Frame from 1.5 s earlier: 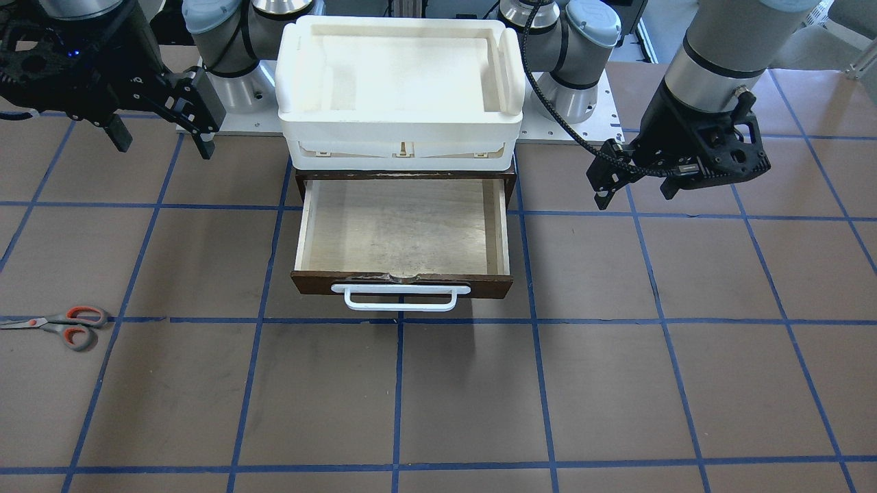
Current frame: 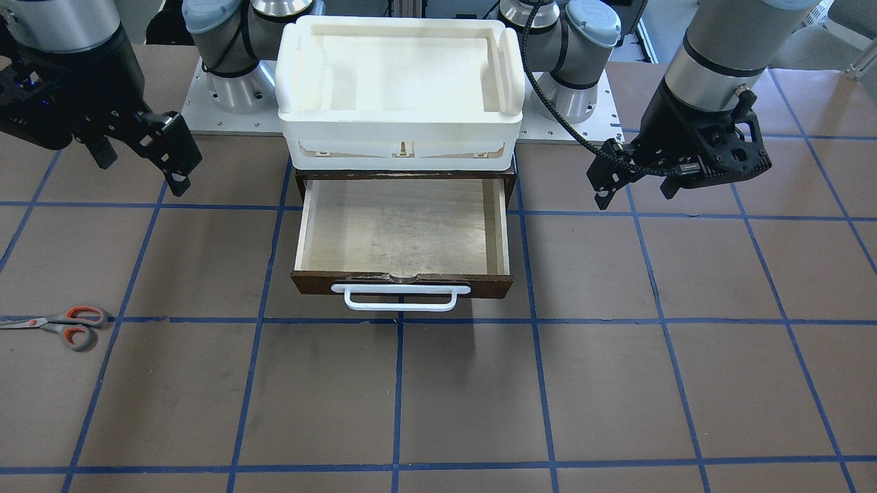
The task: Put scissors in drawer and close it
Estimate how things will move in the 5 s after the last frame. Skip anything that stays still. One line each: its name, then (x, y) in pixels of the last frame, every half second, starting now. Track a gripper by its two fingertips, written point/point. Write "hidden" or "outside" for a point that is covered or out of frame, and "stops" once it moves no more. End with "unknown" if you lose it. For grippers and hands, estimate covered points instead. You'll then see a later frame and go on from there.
robot's right gripper: (179, 191)/(112, 166) (129, 250)/(86, 208) (54, 283)/(54, 227) (18, 304)/(37, 249) (11, 337)/(31, 283) (30, 333)/(47, 283) (35, 340)/(45, 292) (34, 353)/(43, 306) (36, 354)/(49, 309) (43, 354)/(55, 314) (50, 348)/(57, 327)

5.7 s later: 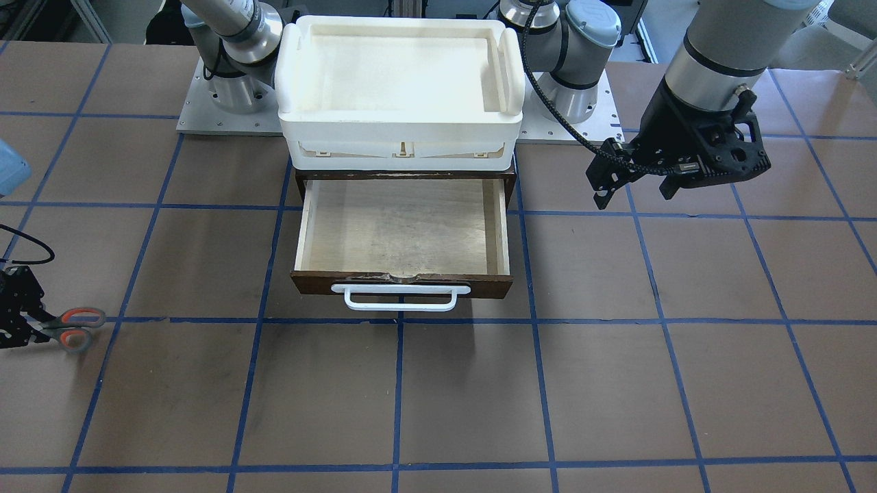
orange and grey scissors: (55, 327) (122, 304) (190, 280) (257, 259) (328, 254) (396, 250) (400, 244) (405, 237) (408, 232) (412, 230) (415, 228)
robot's left gripper: (663, 191)/(602, 202) (662, 192)/(601, 203) (662, 192)/(601, 203) (650, 196)/(589, 206) (647, 199)/(585, 208) (646, 201)/(584, 210) (647, 204)/(585, 213) stops
robot's right gripper: (44, 340)/(50, 323) (46, 334)/(52, 317) (116, 302)/(118, 285) (251, 266)/(250, 250) (329, 254)/(325, 239) (391, 258)/(386, 243) (394, 251)/(391, 235) (401, 242)/(399, 226) (401, 238)/(399, 223) (404, 237)/(402, 221) (409, 236)/(407, 220)

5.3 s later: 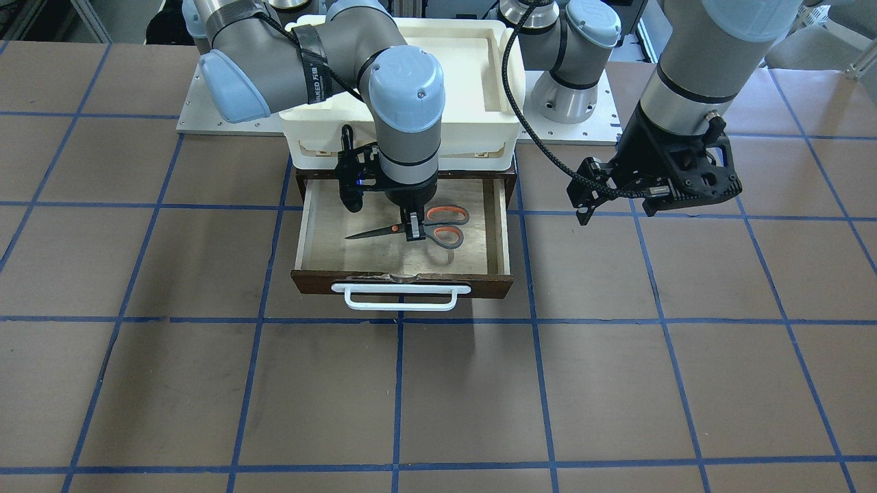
robot's left gripper: (646, 208)/(584, 218) (645, 208)/(584, 218) (645, 208)/(584, 218) (646, 208)/(584, 217) (651, 206)/(588, 215) (659, 206)/(596, 215) (657, 220)/(594, 229) (634, 242)/(570, 247) (571, 288)/(504, 288) (492, 332)/(429, 331) (461, 347)/(403, 349)
robot's right gripper: (413, 235)/(411, 219) (412, 234)/(408, 210) (420, 249)/(411, 202) (417, 262)/(403, 214) (325, 266)/(304, 218) (209, 233)/(165, 194) (214, 187)/(148, 166) (230, 170)/(157, 164) stops

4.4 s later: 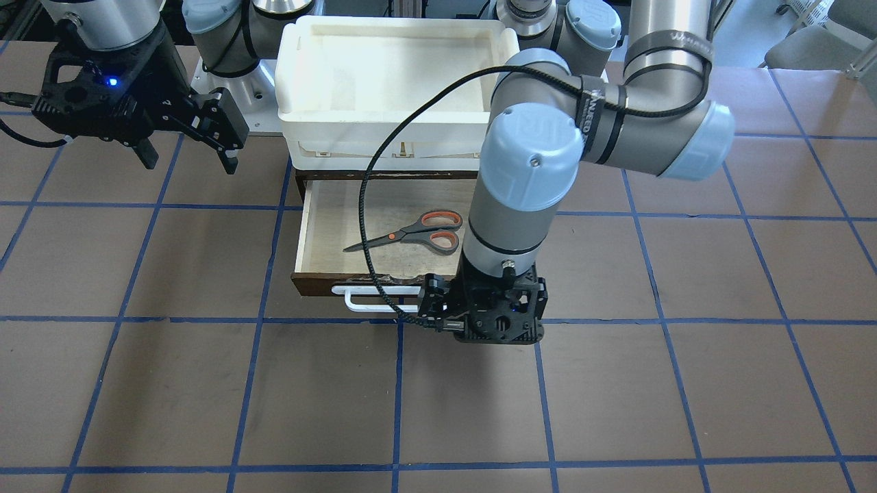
orange and grey scissors: (412, 234) (412, 234) (413, 233) (413, 230) (414, 226) (415, 216) (417, 204) (418, 193) (419, 181) hidden hidden
wooden drawer with white handle: (401, 242) (401, 242) (402, 241) (402, 237) (403, 233) (405, 224) (406, 215) (406, 209) (407, 202) stops
robot's left gripper: (508, 323)/(444, 322) (465, 346)/(406, 347) (456, 334)/(400, 337) (459, 317)/(404, 320) (461, 297)/(405, 300) (463, 283)/(407, 287) (462, 267)/(408, 270) (464, 249)/(411, 253) (466, 236)/(415, 240) (469, 225)/(418, 230) (467, 218)/(416, 225)

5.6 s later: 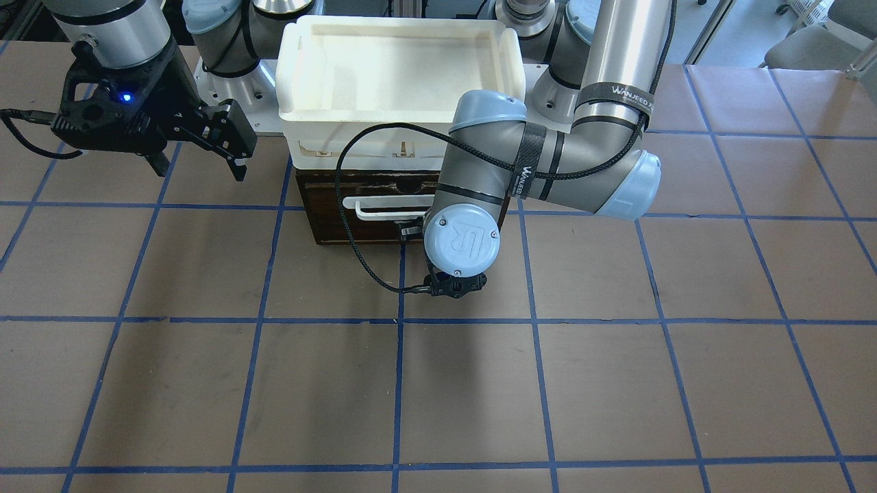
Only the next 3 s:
robot's left gripper: (468, 210)/(418, 218) (471, 212)/(421, 219) (489, 246)/(435, 254) (556, 281)/(494, 287) (625, 265)/(556, 267) (686, 233)/(611, 234) (685, 210)/(611, 211)

